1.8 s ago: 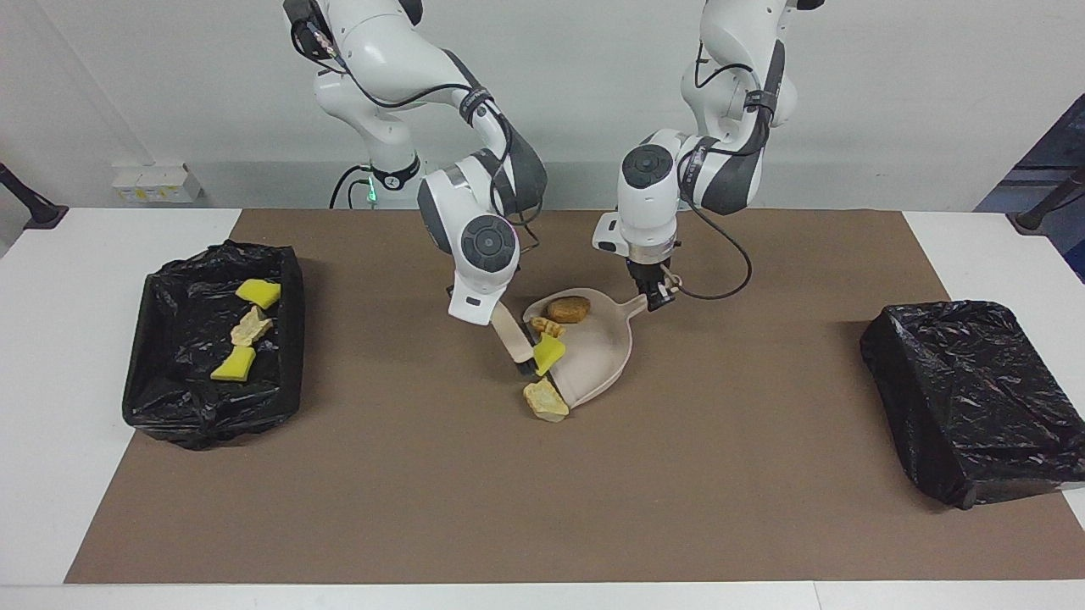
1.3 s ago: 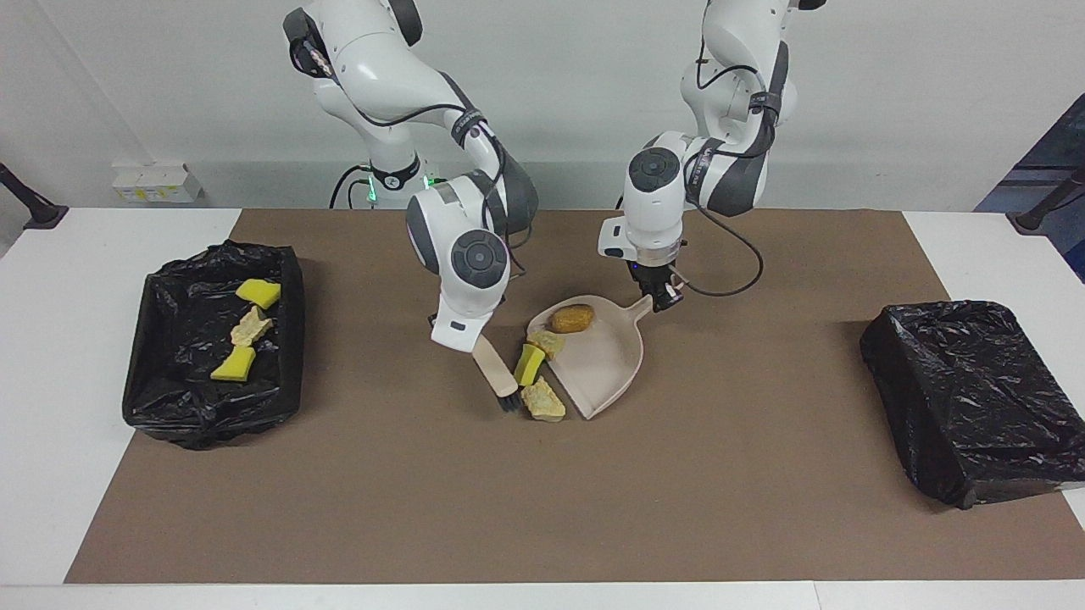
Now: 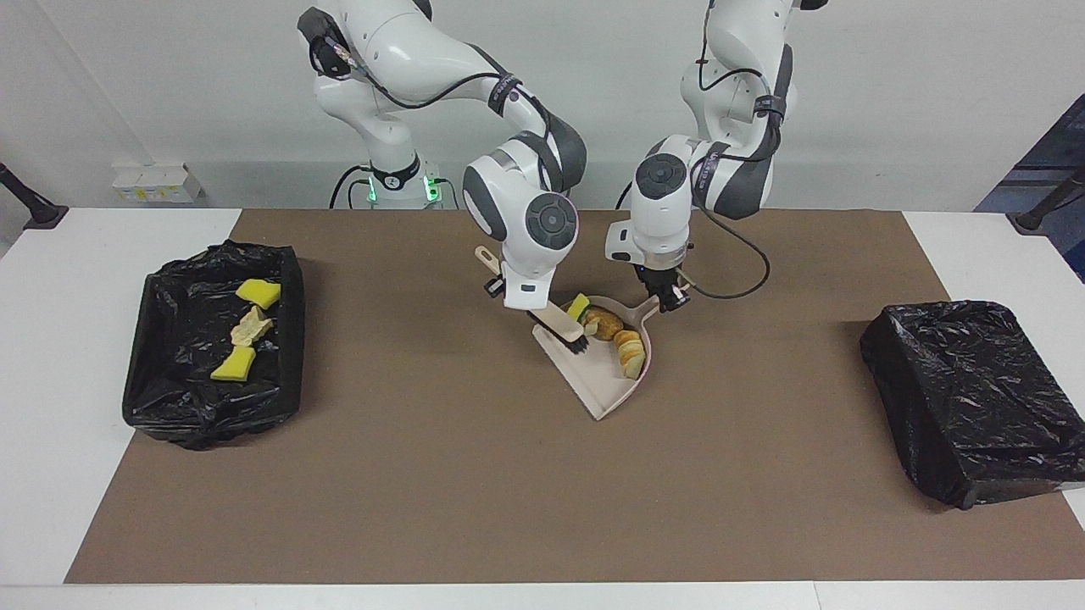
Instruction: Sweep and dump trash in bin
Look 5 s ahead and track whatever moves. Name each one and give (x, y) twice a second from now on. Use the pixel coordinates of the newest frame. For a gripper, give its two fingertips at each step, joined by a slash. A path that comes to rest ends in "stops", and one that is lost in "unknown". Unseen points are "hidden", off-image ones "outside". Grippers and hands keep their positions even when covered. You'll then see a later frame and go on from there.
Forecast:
wooden hand brush: (532, 302) (526, 315) (530, 319) (526, 324) (494, 325) (501, 322) (514, 319) (520, 317) (527, 316) (549, 311) (524, 294)
beige dustpan: (598, 352) (601, 352) (596, 345) (585, 336) (581, 330) (583, 329) (588, 329) (592, 328) (593, 327) (583, 328) (581, 323)
yellow sponge piece: (578, 308) (567, 325) (542, 337) (532, 331) (524, 326) (532, 327) (545, 329) (550, 331) (556, 333) (577, 336) (573, 334)
pale bread chunk: (593, 322) (577, 328) (564, 322) (554, 314) (552, 306) (556, 305) (563, 305) stops
brown oval bun: (607, 324) (607, 321) (603, 317) (594, 310) (590, 306) (595, 305) (601, 305) (606, 305) (607, 305) (595, 304) (593, 301)
striped croissant: (629, 351) (630, 354) (622, 351) (609, 346) (603, 341) (606, 341) (611, 341) (615, 341) (615, 340) (604, 339) (602, 336)
robot's right gripper: (505, 285)/(514, 277) (497, 298)/(507, 291) (504, 292)/(514, 286) (504, 289)/(516, 285) (465, 295)/(477, 293) (528, 275)/(540, 273) (528, 277)/(539, 275) (508, 282)/(519, 280) (515, 283)/(527, 282) (559, 281)/(571, 280) (518, 265)/(531, 264)

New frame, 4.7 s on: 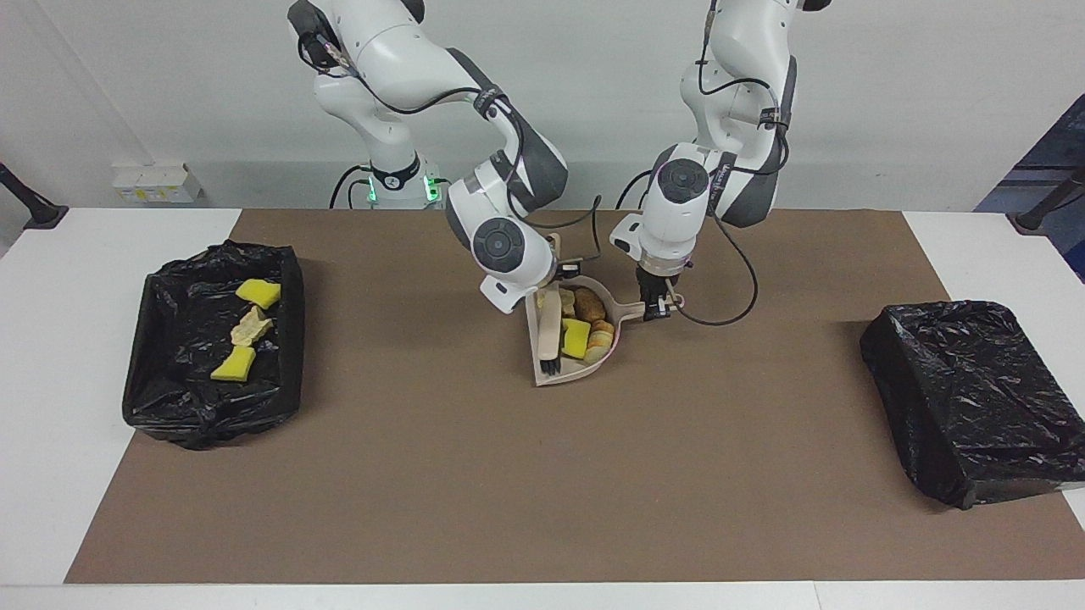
wooden hand brush: (549, 308) (499, 281) (403, 289) (384, 282) (447, 266) (515, 246) (543, 232) stops
beige dustpan: (576, 329) (584, 317) (687, 309) (817, 321) (941, 343) (1024, 359) (1056, 356) (1054, 338) (961, 339) (804, 373) (694, 390)
yellow sponge piece: (575, 337) (572, 331) (678, 324) (818, 335) (948, 356) (990, 386) (967, 417) (968, 430) stops
pale bread chunk: (563, 303) (566, 292) (663, 282) (784, 295) (899, 316) (965, 332) (965, 341) (951, 344) stops
brown oval bun: (588, 305) (598, 297) (700, 287) (823, 295) (945, 314) (1021, 330) (1019, 342) (992, 352) hidden (999, 349) (999, 349)
striped croissant: (598, 341) (605, 331) (716, 322) (855, 330) (988, 349) (1028, 367) (984, 383) (965, 395) stops
robot's left gripper: (644, 307)/(648, 319) (653, 300)/(656, 312) (752, 285)/(757, 298) (887, 282)/(899, 294) (1027, 288)/(1045, 300) outside outside outside (1079, 302)/outside (884, 326)/(895, 340) (725, 318)/(740, 326)
robot's right gripper: (548, 278)/(560, 277) (495, 248)/(507, 247) (399, 257)/(412, 257) (365, 244)/(377, 244) (442, 240)/(454, 238) (522, 216)/(533, 216) (533, 211)/(543, 211) (535, 209)/(552, 208) (514, 227)/(557, 223) (430, 265)/(476, 256) (325, 290)/(379, 285)

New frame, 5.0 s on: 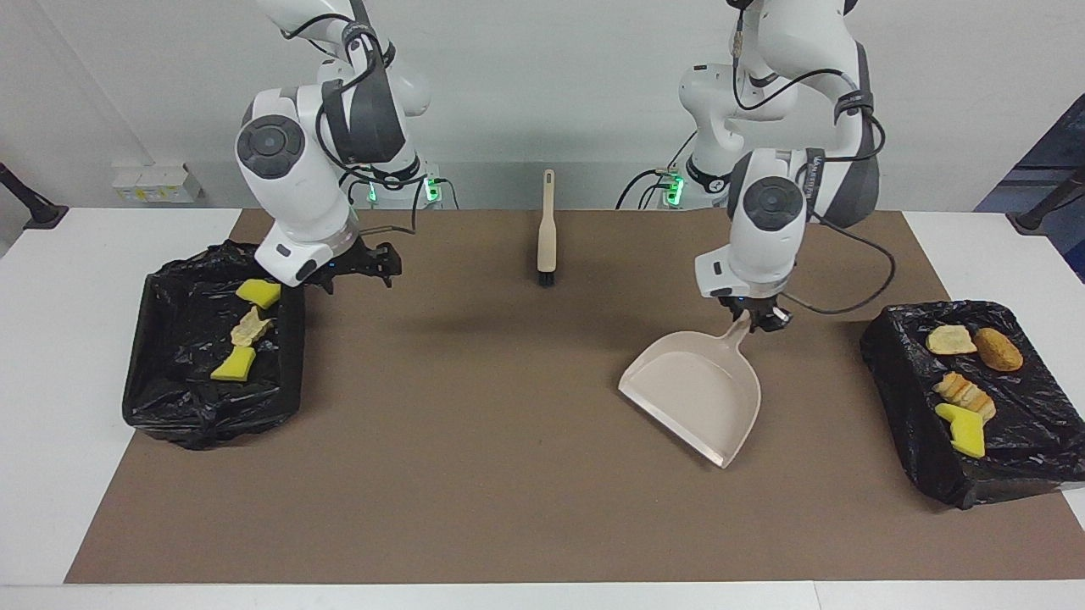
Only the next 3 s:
beige dustpan: (697, 390) (655, 386) (615, 382) (589, 378) stops
robot's left gripper: (733, 319)/(747, 327) (628, 310)/(643, 312) (579, 312)/(594, 312) (571, 312)/(608, 311) (679, 304)/(726, 305) (790, 264)/(843, 266) (850, 214)/(909, 215)
robot's right gripper: (330, 290)/(384, 284) (253, 281)/(312, 283) (239, 249)/(300, 254) (235, 237)/(296, 242) (242, 226)/(303, 230) (237, 211)/(299, 215) (238, 212)/(300, 214)

